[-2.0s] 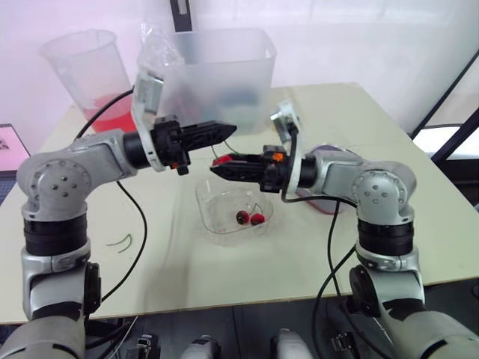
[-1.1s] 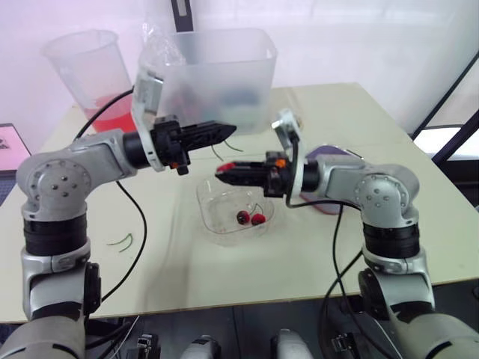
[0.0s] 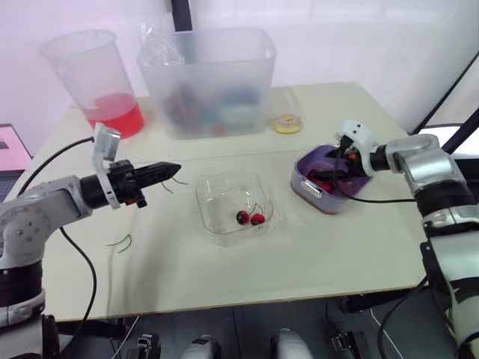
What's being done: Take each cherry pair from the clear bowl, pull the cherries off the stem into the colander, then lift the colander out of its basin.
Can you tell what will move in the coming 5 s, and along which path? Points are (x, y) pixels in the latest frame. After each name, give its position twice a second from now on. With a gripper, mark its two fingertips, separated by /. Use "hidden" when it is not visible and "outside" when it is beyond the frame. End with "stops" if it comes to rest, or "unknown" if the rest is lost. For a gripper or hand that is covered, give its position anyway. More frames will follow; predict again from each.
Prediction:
green cherry stem: (170, 181) (149, 209) (127, 237) (126, 238) stops
left gripper: (180, 165)/(181, 167) (156, 193)/(158, 195) (133, 221)/(135, 223) (146, 203)/(156, 214) (159, 185)/(177, 205) (166, 187)/(183, 215) (168, 192)/(183, 222) (165, 185)/(181, 215) stops
right gripper: (314, 171)/(308, 176) (311, 154)/(303, 168) (308, 137)/(299, 160) (277, 166)/(267, 188) (247, 196)/(236, 216) (245, 205)/(241, 221) (245, 208)/(244, 226) (242, 206)/(241, 221) (239, 206)/(237, 221) (241, 208)/(247, 224) (240, 207)/(254, 222)

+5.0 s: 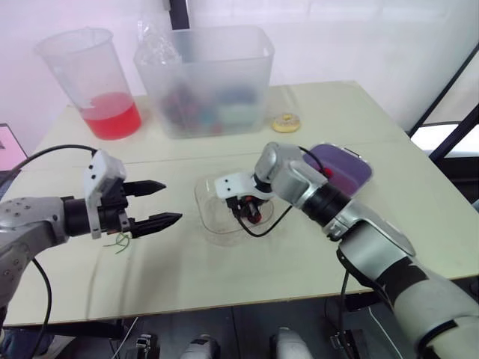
bright red cherry: (254, 218) (239, 218) hidden (232, 205) (233, 205) (231, 175) (228, 142) (225, 114) hidden hidden hidden
dark red cherry: (242, 212) hidden hidden (221, 213) (222, 213) (220, 186) (217, 156) (214, 130) (210, 127) stops
green cherry stem: hidden hidden hidden (223, 200) (224, 200) (221, 172) (217, 141) (214, 114) hidden hidden hidden
left gripper: (166, 186)/(183, 215) (167, 186)/(183, 215) (167, 186)/(184, 215) (175, 189)/(190, 218) (175, 188)/(190, 218) (175, 161)/(192, 183) (174, 132)/(195, 146) (176, 106)/(199, 111) (196, 95)/(215, 91) (209, 93)/(215, 91) (211, 92)/(214, 91)
right gripper: (241, 207)/(254, 222) (226, 205)/(247, 221) (215, 199)/(252, 210) (236, 193)/(235, 211) (236, 193)/(234, 217) (231, 165)/(231, 185) (226, 135)/(228, 150) (222, 109)/(226, 120) (220, 105)/(224, 116) (220, 105)/(224, 116) (223, 106)/(225, 121)

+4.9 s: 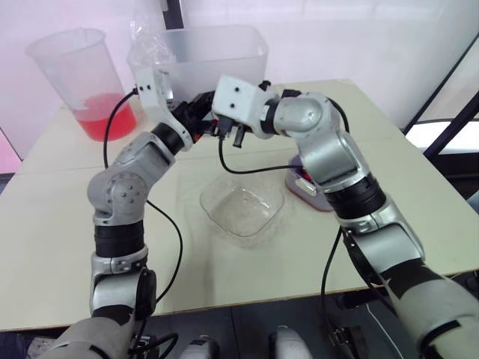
red cherry: (305, 170) (308, 171) (311, 173) hidden hidden hidden (317, 174) hidden hidden hidden hidden
green cherry stem: hidden hidden (124, 239) (126, 238) (128, 237) (129, 236) (131, 235) stops
bright red cherry: hidden (218, 111) (235, 152) (244, 156) (252, 163) (269, 179) (291, 158) hidden hidden hidden hidden
dark red cherry: (212, 127) (210, 127) (218, 165) (227, 170) (232, 173) (232, 173) (233, 173) (236, 167) (239, 160) (242, 159) (256, 189)
green cherry stem: hidden (210, 106) (228, 141) (238, 146) (242, 149) (242, 152) (242, 153) (244, 146) (246, 139) (249, 139) (248, 144)
clear bowl: (242, 208) (244, 208) (244, 208) (246, 207) (247, 206) (249, 206) (250, 206) stops
purple colander: (325, 174) (329, 175) (329, 175) (331, 176) (332, 176) (334, 176) (335, 177) stops
left gripper: (211, 92)/(215, 91) (209, 90)/(212, 90) (236, 128)/(238, 129) (247, 133)/(249, 135) (252, 136)/(254, 137) (252, 136)/(254, 138) (252, 135)/(253, 137) (253, 127)/(255, 129) (254, 119)/(256, 121) stops
right gripper: (220, 105)/(224, 117) (244, 109)/(235, 147) (259, 133)/(257, 152) (252, 145)/(242, 159) (254, 156)/(241, 168) (269, 172)/(258, 184) (286, 152)/(278, 163) (267, 154)/(261, 169) (248, 156)/(243, 175) (245, 153)/(234, 164) (257, 182)/(247, 192)

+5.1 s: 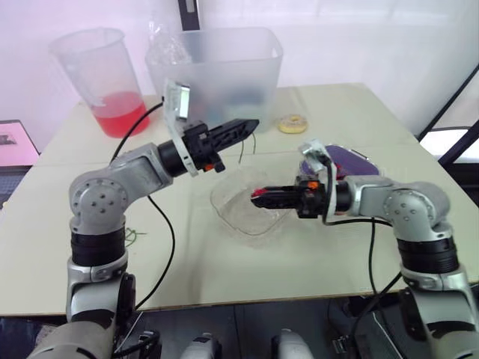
red cherry: hidden hidden (320, 169) (324, 171) (326, 172) (326, 172) (326, 172) (327, 168) (331, 155) (336, 140) (320, 133)
bright red cherry: hidden hidden (332, 178) (335, 179) (338, 179) (336, 179) (336, 179) (337, 174) (341, 160) (345, 145) (330, 137)
dark red cherry: (260, 196) (302, 189) (345, 182) (348, 183) (351, 184) (351, 182) hidden hidden hidden hidden hidden
green cherry stem: (248, 146) (218, 162) (188, 179) (135, 234) (137, 233) hidden hidden hidden (136, 235) stops
purple colander: (338, 178) (338, 178) (338, 178) (341, 179) (343, 179) (343, 179) (342, 179) (343, 174) (346, 161) (351, 146) (335, 138)
left gripper: (257, 120)/(260, 122) (226, 139)/(229, 141) (195, 159)/(198, 161) (128, 224)/(142, 230) (136, 179)/(156, 197) (192, 186)/(203, 226) (193, 187)/(207, 227) (194, 184)/(208, 224) (196, 182)/(210, 221) (198, 181)/(210, 220) (193, 180)/(207, 218)
right gripper: (260, 189)/(251, 200) (298, 170)/(283, 185) (335, 151)/(315, 171) (352, 169)/(347, 194) (372, 173)/(358, 197) (335, 159)/(317, 191) (326, 174)/(317, 188) (324, 177)/(318, 185) (329, 165)/(324, 174) (335, 152)/(330, 161) (323, 146)/(318, 155)

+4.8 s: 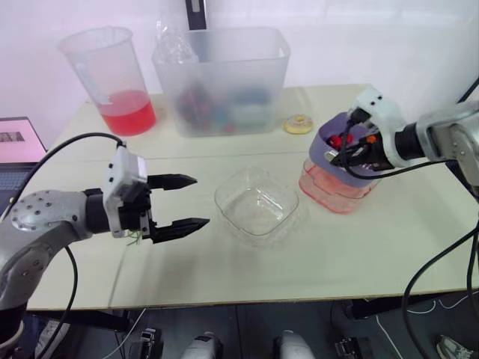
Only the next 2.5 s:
red cherry: (335, 141) (299, 120) (248, 142) (246, 153) (244, 158) (242, 159)
green cherry stem: (137, 233) (131, 235) hidden hidden hidden (123, 239)
bright red cherry: (344, 147) (308, 123) hidden (260, 161) stops
green cherry stem: (136, 235) (129, 237) hidden hidden hidden (122, 242)
clear bowl: (257, 205) (250, 206) (245, 206) stops
purple colander: (350, 148) (312, 123) (264, 141) (262, 153) (260, 158) (258, 158)
left gripper: (198, 180)/(210, 220) (186, 179)/(202, 215) (174, 186)/(194, 221) (171, 185)/(192, 220) (151, 188)/(174, 217) (120, 194)/(145, 215)
right gripper: (335, 154)/(330, 162) (305, 134)/(300, 143) (261, 151)/(258, 161) (261, 160)/(260, 173) (309, 156)/(303, 174) (390, 144)/(373, 168)

